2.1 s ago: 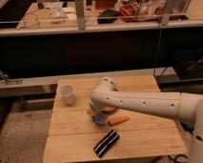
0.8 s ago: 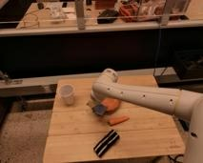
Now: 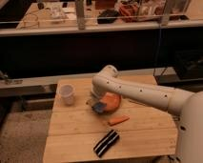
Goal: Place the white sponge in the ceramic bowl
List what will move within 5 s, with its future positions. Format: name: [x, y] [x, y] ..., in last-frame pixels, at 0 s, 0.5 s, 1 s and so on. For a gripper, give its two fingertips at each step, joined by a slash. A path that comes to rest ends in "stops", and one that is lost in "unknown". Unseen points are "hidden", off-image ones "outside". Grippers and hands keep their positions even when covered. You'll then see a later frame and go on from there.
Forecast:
blue snack packet: [97, 107] [99, 107] [92, 111] [87, 115] [87, 115] [87, 115] [87, 115] [87, 116] [88, 115] [88, 112] [87, 104]
robot's right gripper: [95, 101]/[90, 108] [99, 97]/[88, 112] [100, 97]/[89, 113] [99, 97]/[88, 113] [98, 98]/[87, 114] [88, 103]/[76, 120] [86, 108]/[74, 125] [91, 111]/[79, 126] [89, 116]/[82, 124] [86, 119]/[85, 120] [85, 117]/[84, 118]

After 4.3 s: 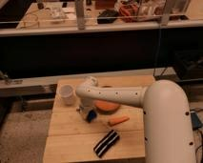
blue snack packet: [88, 114] [87, 107] [86, 100] [91, 88] [100, 90] [106, 93] [108, 100] stops
robot's right gripper: [87, 118]/[85, 121] [86, 119]/[85, 120] [83, 110]/[82, 111] [91, 92]/[90, 93] [104, 87]/[101, 90] [112, 94]/[101, 102] [113, 97]/[100, 107] [111, 90]/[97, 100] [112, 85]/[98, 95] [113, 91]/[99, 101] [113, 94]/[99, 104]

